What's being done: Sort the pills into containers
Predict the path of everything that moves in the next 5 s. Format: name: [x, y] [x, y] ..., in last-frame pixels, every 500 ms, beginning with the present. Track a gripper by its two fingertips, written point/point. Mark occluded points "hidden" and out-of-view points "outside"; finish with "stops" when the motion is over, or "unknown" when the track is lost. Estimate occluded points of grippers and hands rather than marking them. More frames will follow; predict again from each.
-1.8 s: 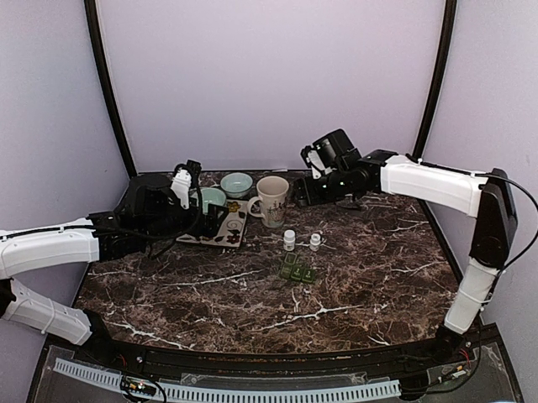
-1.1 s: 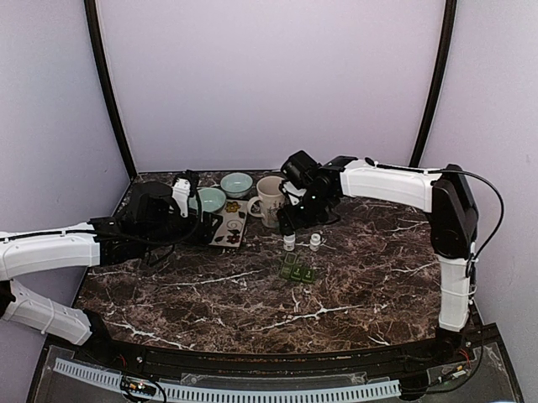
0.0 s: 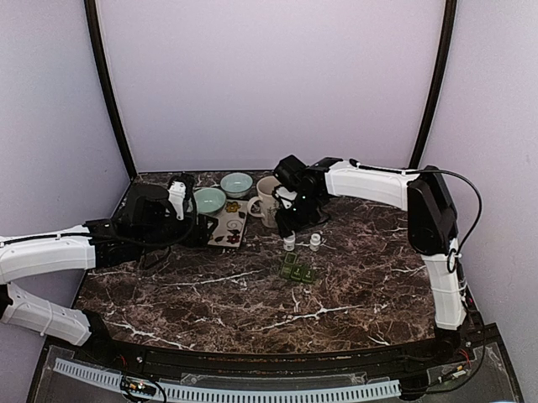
white pill bottle with orange label: [289, 240] [289, 240] [289, 240] [289, 240] [288, 240] [287, 240] [287, 240] [288, 232] [284, 214] [275, 192] [266, 172]
white bottle cap: [289, 233] [289, 233] [289, 233] [289, 233] hidden hidden hidden [293, 217] [289, 206] [281, 185] [275, 167]
robot's left gripper: [193, 216]/[217, 221] [188, 217]/[212, 222] [188, 218]/[212, 222] [189, 220]/[213, 224] [190, 220]/[214, 225] [190, 221]/[214, 226] [191, 220]/[215, 225] [194, 221]/[219, 227] [224, 207]/[249, 212] [236, 187]/[245, 179] [250, 186]/[248, 175]
robot's right gripper: [282, 235]/[297, 230] [281, 235]/[296, 230] [287, 233]/[300, 229] [285, 236]/[298, 232] [283, 237]/[296, 233] [284, 239]/[295, 236] [285, 237]/[292, 235] [287, 239]/[295, 237] [286, 196]/[293, 194] [281, 176]/[286, 176] [273, 169]/[277, 170]

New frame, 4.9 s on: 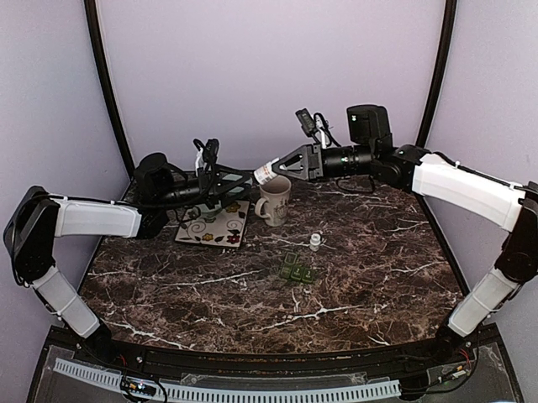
white pill bottle with orange label: [266, 172] [263, 175] [260, 177] [257, 174] [254, 173] [253, 172] [252, 171] [253, 173] [254, 175] [257, 181] [259, 182]
white bottle cap: [275, 166] [272, 170] [268, 171] [266, 168] [263, 167] [261, 166] [261, 166] [261, 167] [262, 170] [266, 177] [267, 179]
robot's left gripper: [249, 187]/[248, 176] [250, 180]/[245, 169] [249, 180]/[244, 169] [251, 183]/[247, 172] [252, 179]/[248, 169] [253, 176]/[248, 167] [253, 177]/[248, 167] [253, 176]/[250, 170] [254, 179]/[251, 175] [255, 185]/[253, 181] [254, 186]/[253, 183]
robot's right gripper: [274, 168]/[277, 170] [270, 172]/[274, 174] [267, 173]/[270, 174] [264, 170]/[267, 172] [261, 169]/[263, 171] [261, 167]/[263, 170] [260, 167]/[262, 170] [260, 166]/[262, 168] [261, 171]/[263, 174] [266, 179]/[271, 183] [275, 177]/[281, 183]

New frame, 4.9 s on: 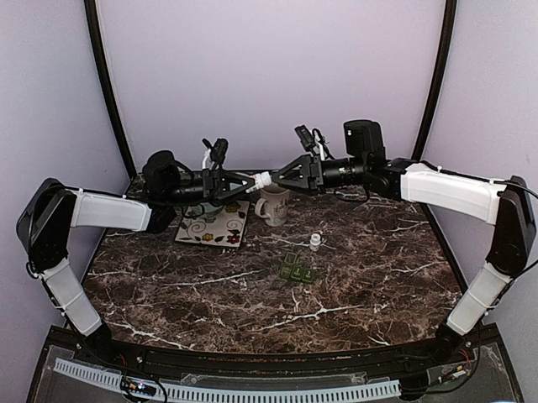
white pill bottle with orange label: [259, 182] [261, 185] [262, 185] [263, 185] [266, 186] [267, 187] [267, 184] [264, 175] [266, 174] [269, 174] [271, 176]
white bottle cap: [266, 179] [269, 183] [270, 183] [272, 183] [274, 184] [276, 186] [275, 182] [273, 172] [275, 170] [277, 170] [279, 173]
robot's left gripper: [254, 186]/[252, 183] [255, 191]/[254, 188] [256, 189]/[254, 187] [260, 193]/[258, 191] [262, 191]/[260, 189] [265, 192]/[263, 190] [267, 190]/[264, 186] [266, 180]/[261, 174] [265, 180]/[260, 174] [267, 179]/[262, 174] [269, 181]/[266, 178]
robot's right gripper: [274, 178]/[279, 184] [279, 182]/[284, 190] [279, 182]/[284, 191] [278, 179]/[282, 189] [274, 183]/[278, 192] [272, 184]/[275, 190] [274, 182]/[277, 186] [273, 174]/[276, 170] [272, 179]/[281, 167] [282, 185]/[292, 174] [287, 163]/[296, 170]

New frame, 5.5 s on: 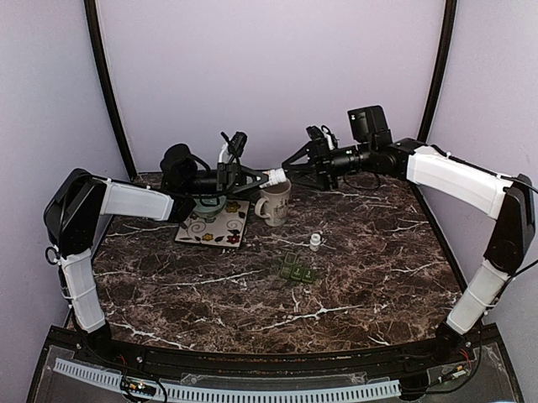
robot's right gripper: [284, 166]/[291, 179] [280, 169]/[286, 180] [280, 168]/[283, 175] [281, 167]/[284, 166] [283, 167]/[286, 164] [282, 168]/[289, 161] [286, 170]/[292, 164] [293, 158]/[298, 166] [289, 155]/[293, 168] [290, 162]/[295, 175] [286, 170]/[292, 181]

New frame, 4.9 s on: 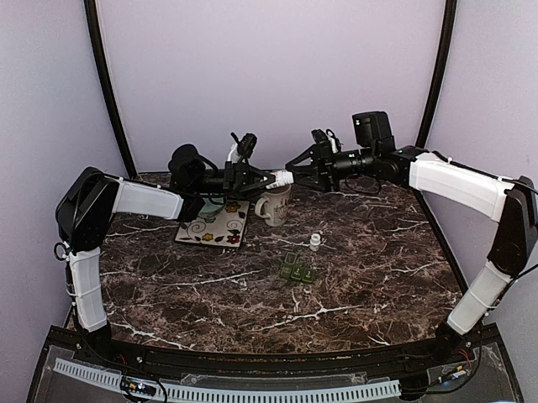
white pill bottle with orange label: [280, 179] [280, 178] [279, 169] [277, 169] [276, 170] [275, 173] [271, 183] [270, 205] [273, 233] [273, 250] [273, 257]
white bottle cap: [288, 177] [289, 176] [288, 166] [287, 165] [285, 166] [289, 169] [301, 170] [316, 175] [328, 186] [334, 194] [335, 197]
robot's left gripper: [277, 184]/[274, 181] [277, 182]/[274, 179] [277, 175]/[273, 170] [276, 173]/[271, 168] [274, 177]/[270, 170] [273, 178]/[269, 171] [271, 191]/[267, 186] [270, 211]/[269, 207] [268, 240]/[269, 237] [270, 256]/[271, 253] [270, 261]/[272, 258]
robot's right gripper: [287, 168]/[293, 180] [287, 170]/[290, 177] [286, 162]/[289, 166] [286, 163]/[290, 161] [288, 165]/[292, 162] [290, 168]/[293, 164] [297, 171]/[302, 167] [312, 171]/[318, 169] [323, 185]/[329, 184] [330, 190]/[337, 190] [330, 195]/[337, 194]

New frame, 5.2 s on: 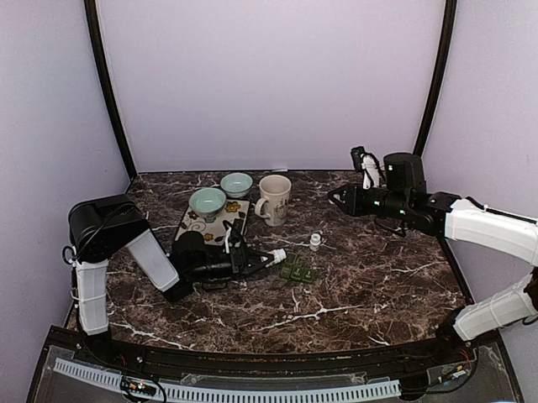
white pill bottle with orange label: [273, 258] [276, 265] [276, 268] [278, 269] [278, 270] [277, 272] [278, 270] [278, 270] [279, 268] [281, 264] [283, 256]
robot's left gripper: [271, 261]/[272, 259] [272, 268]/[274, 266] [273, 271]/[276, 269] [274, 272]/[278, 270] [274, 273]/[278, 271] [273, 274]/[277, 272] [274, 272]/[279, 271] [275, 273]/[279, 271] [276, 271]/[280, 269] [276, 269]/[280, 267] [279, 255]/[281, 253]

